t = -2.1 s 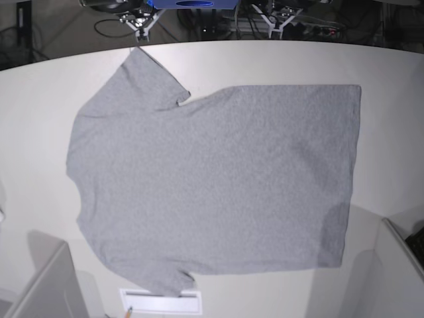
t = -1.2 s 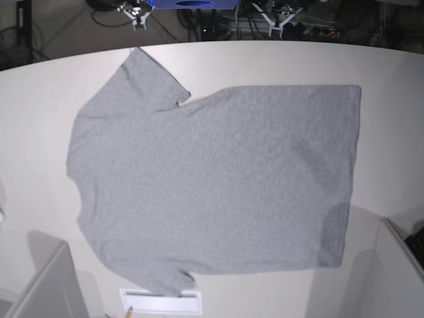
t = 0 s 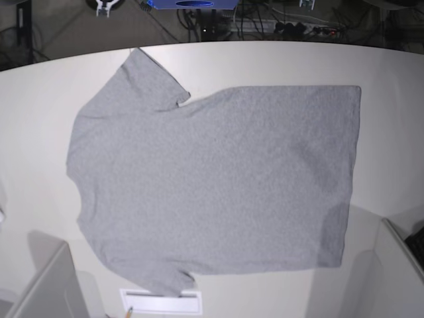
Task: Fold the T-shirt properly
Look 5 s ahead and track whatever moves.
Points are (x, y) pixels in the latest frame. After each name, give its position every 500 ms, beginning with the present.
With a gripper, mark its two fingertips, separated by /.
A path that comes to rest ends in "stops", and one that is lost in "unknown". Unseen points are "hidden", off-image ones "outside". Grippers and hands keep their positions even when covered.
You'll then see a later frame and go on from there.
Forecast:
robot's left gripper: outside (322, 16)/(322, 16) (321, 43)/(321, 43) (321, 57)/(320, 57) (379, 67)/(364, 73) (394, 68)/(383, 76) (368, 83)/(357, 91) (353, 96)/(346, 101) (349, 96)/(348, 97) (355, 92)/(354, 92) (353, 121)/(352, 122)
robot's right gripper: outside (71, 22)/(71, 22) (60, 85)/(60, 85) (72, 120)/(59, 106) (93, 117)/(81, 104) (109, 113)/(99, 104) (108, 103)/(107, 103) (108, 103)/(107, 103) (106, 102)/(105, 102) (102, 94)/(101, 94) (95, 119)/(95, 119)

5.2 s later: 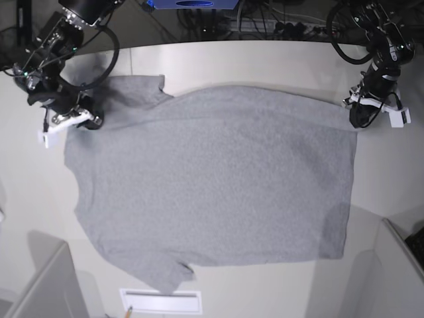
grey T-shirt: (207, 179) (208, 186) (209, 193) (209, 197) (210, 201) (211, 204) stops
robot's left gripper: (355, 126)/(354, 126) (358, 146)/(358, 147) (351, 159)/(350, 160) (350, 164)/(349, 164) (351, 171)/(350, 172) (364, 168)/(363, 168) (346, 179)/(345, 180) (340, 180)/(340, 181) (356, 182)/(341, 196) (362, 128)/(353, 145) (353, 144)/(346, 161)
robot's right gripper: (94, 131)/(94, 131) (102, 152)/(101, 152) (108, 170)/(107, 170) (107, 186)/(106, 186) (117, 193)/(117, 193) (116, 199)/(116, 199) (119, 199)/(119, 199) (118, 203)/(117, 203) (83, 206)/(76, 193) (79, 144)/(74, 131) (86, 157)/(82, 142)

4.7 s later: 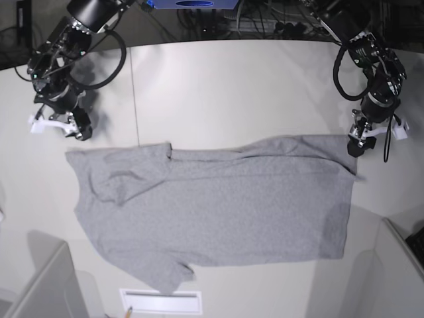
grey T-shirt: (211, 207) (211, 207) (210, 209) (208, 219) (208, 221) (212, 193) (213, 167) (213, 141) (213, 129) stops
robot's left gripper: (359, 137)/(352, 155) (350, 147)/(342, 163) (342, 149)/(342, 150) (354, 210)/(354, 210) (358, 204)/(358, 205) (358, 124)/(357, 125) (355, 97)/(354, 97) (358, 78)/(358, 78) (360, 66)/(359, 66) (361, 67)/(360, 67) (405, 75)/(393, 85)
robot's right gripper: (81, 141)/(76, 126) (81, 166)/(78, 151) (82, 162)/(82, 161) (71, 204)/(71, 203) (59, 209)/(59, 208) (65, 148)/(64, 146) (66, 108)/(66, 107) (65, 87)/(65, 86) (66, 82)/(66, 80) (70, 74)/(69, 73) (50, 108)/(43, 83)

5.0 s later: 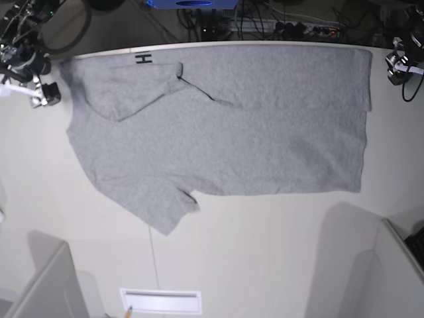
robot's left gripper: (405, 75)/(393, 85) (403, 131)/(403, 131) (405, 122)/(405, 122) (406, 122)/(403, 124) (407, 130)/(392, 140) (373, 173)/(353, 181) (365, 187)/(345, 195) (348, 190)/(347, 190) (343, 183)/(342, 183) (342, 193)/(341, 193) (358, 167)/(357, 167)
robot's right gripper: (50, 108)/(43, 83) (88, 198)/(68, 190) (125, 218)/(104, 216) (141, 215)/(116, 215) (130, 214)/(129, 214) (134, 216)/(134, 216) (135, 216)/(135, 216) (135, 216)/(134, 216) (128, 218)/(128, 218) (118, 221)/(117, 221) (115, 210)/(115, 210)

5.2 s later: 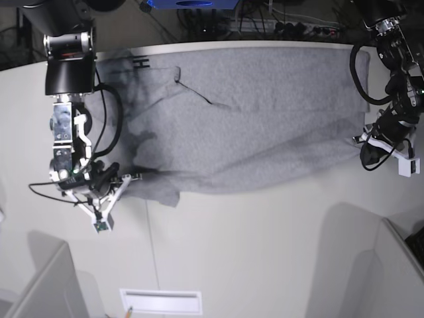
grey T-shirt: (213, 120) (213, 112) (213, 105) (213, 99) (213, 95) (213, 94) (213, 94) (213, 94) (213, 95) (213, 106) (209, 138)
robot's left gripper: (365, 161)/(364, 161) (369, 142)/(368, 142) (374, 134)/(373, 134) (375, 128)/(374, 128) (374, 119)/(373, 119) (361, 108)/(360, 108) (354, 97)/(353, 97) (374, 100)/(360, 101) (360, 109)/(360, 109) (336, 108)/(336, 108) (335, 148)/(335, 148)
robot's right gripper: (117, 201)/(116, 201) (102, 182)/(102, 182) (89, 163)/(89, 163) (89, 141)/(88, 141) (94, 118)/(93, 118) (96, 105)/(95, 105) (96, 103)/(95, 103) (79, 101)/(68, 98) (93, 118)/(93, 118) (92, 122)/(92, 122) (80, 159)/(80, 159)

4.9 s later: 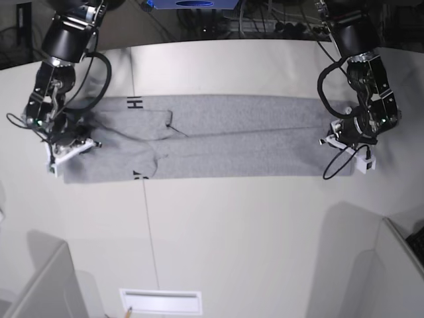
grey T-shirt: (209, 138) (209, 138) (209, 138) (209, 138) (214, 139) (216, 140) (202, 138) (193, 138) (186, 138) (184, 138) (183, 138)
robot's left gripper: (331, 142)/(331, 142) (379, 125)/(379, 125) (378, 131)/(364, 145) (358, 137)/(343, 148) (358, 136)/(357, 137) (359, 160)/(357, 160) (302, 156)/(300, 156) (254, 156)/(252, 156) (229, 160)/(227, 159) (222, 158)/(219, 158) (220, 152)/(217, 152)
robot's right gripper: (84, 153)/(84, 153) (93, 153)/(93, 153) (103, 137)/(103, 137) (103, 132)/(102, 132) (103, 129)/(103, 129) (103, 126)/(103, 126) (103, 131)/(103, 131) stops

